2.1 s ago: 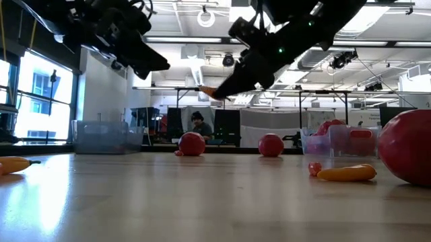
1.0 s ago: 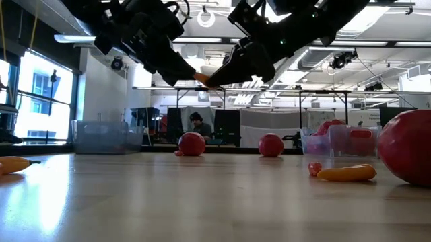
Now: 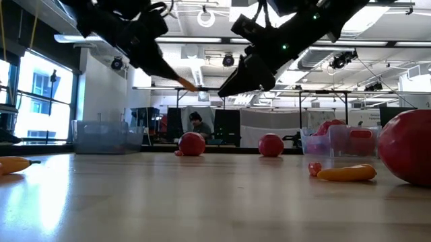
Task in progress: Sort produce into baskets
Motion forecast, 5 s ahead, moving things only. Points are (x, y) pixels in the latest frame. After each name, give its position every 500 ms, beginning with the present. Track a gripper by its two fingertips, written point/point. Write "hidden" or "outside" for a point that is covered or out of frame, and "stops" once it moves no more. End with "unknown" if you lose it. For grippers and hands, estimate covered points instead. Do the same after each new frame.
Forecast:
orange chili pepper: (185, 83) (126, 101) (113, 126) (110, 140) (111, 147) stops
robot's left gripper: (176, 79)/(176, 79) (123, 98)/(123, 98) (113, 123)/(113, 123) (112, 135)/(112, 135) (113, 131)/(117, 133) (142, 106)/(142, 106) (164, 98)/(164, 98) (169, 87)/(169, 87) (169, 86)/(169, 86) (169, 87)/(169, 87) (171, 83)/(171, 83)
robot's right gripper: (220, 94)/(222, 90) (254, 100)/(254, 99) (260, 107)/(260, 107) (261, 108)/(261, 108) (268, 108)/(268, 108) (347, 113)/(347, 113) (348, 119)/(348, 119) (350, 125)/(350, 125) (340, 127)/(340, 127) (326, 117)/(326, 117) (307, 111)/(304, 112)

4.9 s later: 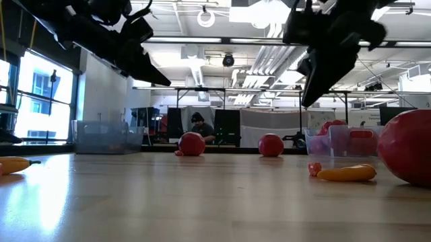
red chili pepper: (315, 169) (314, 167) (307, 168) (298, 166) (274, 165) (269, 165) (245, 147) (215, 123) (185, 100) stops
large red pomegranate: (418, 148) (418, 148) (414, 147) (408, 146) (416, 145) (425, 146) (427, 146) stops
robot's left gripper: (170, 84)/(170, 84) (171, 82)/(171, 82) (171, 82)/(171, 82) (171, 82)/(171, 82) (170, 83)/(170, 83) (170, 83)/(170, 83) (169, 83)/(169, 83) (168, 81)/(168, 81) (169, 97)/(167, 94) (176, 98)/(174, 95) (177, 94)/(177, 93)
robot's right gripper: (305, 105)/(304, 106) (332, 172)/(316, 168) (313, 166)/(298, 163) (305, 164)/(289, 161) (301, 153)/(289, 155) (282, 145)/(271, 142) (281, 167)/(271, 165) (250, 149)/(250, 149) (194, 107)/(194, 107) stops

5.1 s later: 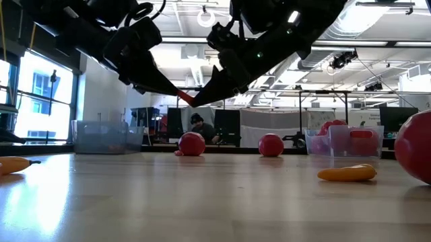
red chili pepper: (186, 97) (175, 89) (151, 89) (119, 109) (112, 127) (115, 147) stops
orange chili pepper: (347, 173) (347, 173) (347, 173) (347, 173) (347, 173) (347, 173) (347, 173) (347, 173) (347, 173) (347, 173) (276, 128)
robot's left gripper: (178, 93)/(178, 93) (176, 86)/(176, 86) (142, 81)/(142, 81) (114, 105)/(114, 105) (113, 121)/(113, 121) (114, 123)/(117, 124) (136, 102)/(137, 102) (158, 70)/(158, 70) (168, 50)/(168, 50) (167, 54)/(166, 54) (168, 46)/(168, 46)
robot's right gripper: (193, 104)/(193, 104) (193, 105)/(196, 105) (193, 105)/(197, 105) (193, 106)/(197, 105) (193, 106)/(197, 106) (200, 114)/(204, 114) (250, 102)/(249, 105) (330, 113)/(316, 119) (355, 150)/(331, 150) (368, 174)/(349, 172) (326, 156)/(326, 156)

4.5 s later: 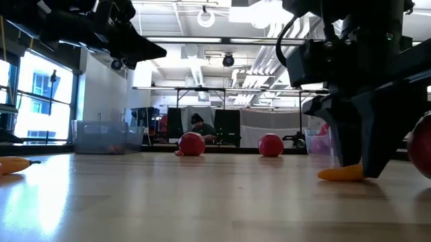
orange chili pepper: (347, 173) (276, 128) (204, 83) (172, 51) (169, 36) (169, 33) (168, 31) (131, 85) (112, 113) (113, 135) (114, 145)
robot's left gripper: (167, 54)/(166, 54) (168, 46)/(168, 46) (170, 41)/(169, 40) (168, 34)/(164, 28) (167, 24)/(163, 17) (173, 26)/(172, 24) (171, 24)/(171, 24) (136, 81)/(136, 81) (117, 110)/(117, 110) (115, 131)/(116, 131) (125, 126)/(128, 128)
robot's right gripper: (368, 174)/(349, 172) (326, 156)/(326, 156) (192, 92)/(192, 92) (175, 57)/(175, 57) (173, 48)/(173, 48) (171, 44)/(171, 44) (173, 53)/(176, 56) (177, 68)/(182, 71) (179, 71)/(183, 74) (181, 77)/(185, 79) (183, 81)/(188, 85)

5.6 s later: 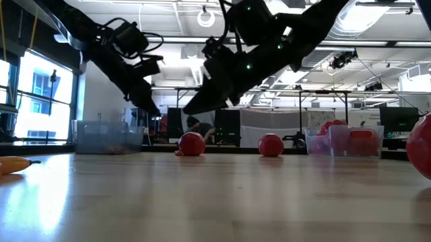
robot's left gripper: (160, 115)/(160, 115) (168, 126)/(168, 126) (172, 139)/(171, 142) (175, 147)/(172, 152) (175, 149)/(171, 153) (173, 152)/(172, 153) (168, 155)/(168, 155) (162, 155)/(163, 156) (165, 154)/(169, 154) (171, 151)/(178, 150) (169, 155)/(176, 155)
robot's right gripper: (185, 111)/(188, 112) (186, 102)/(189, 103) (189, 107)/(191, 108) stops

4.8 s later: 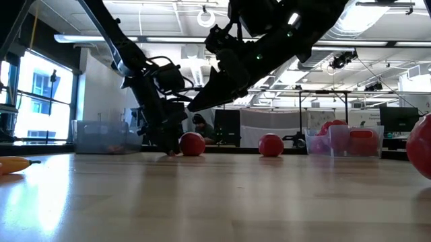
red chili pepper: (173, 153) (170, 153) (162, 141) (134, 123) (116, 128) (112, 142) (112, 146) stops
robot's left gripper: (169, 155)/(176, 155) (167, 155)/(170, 155) (161, 140)/(161, 140) (136, 107)/(137, 107) (114, 134)/(115, 134) (114, 134)/(118, 135) (133, 113)/(136, 113) (143, 89)/(143, 89) (94, 98)/(93, 98) (50, 143)/(43, 135) (30, 160)/(27, 152)
robot's right gripper: (190, 108)/(191, 109) (190, 108)/(191, 109) (190, 108)/(191, 109) (190, 108)/(191, 109) (190, 108)/(191, 109) (190, 108)/(191, 109) (191, 88)/(191, 89) (204, 106)/(204, 106) (223, 124)/(223, 124) stops

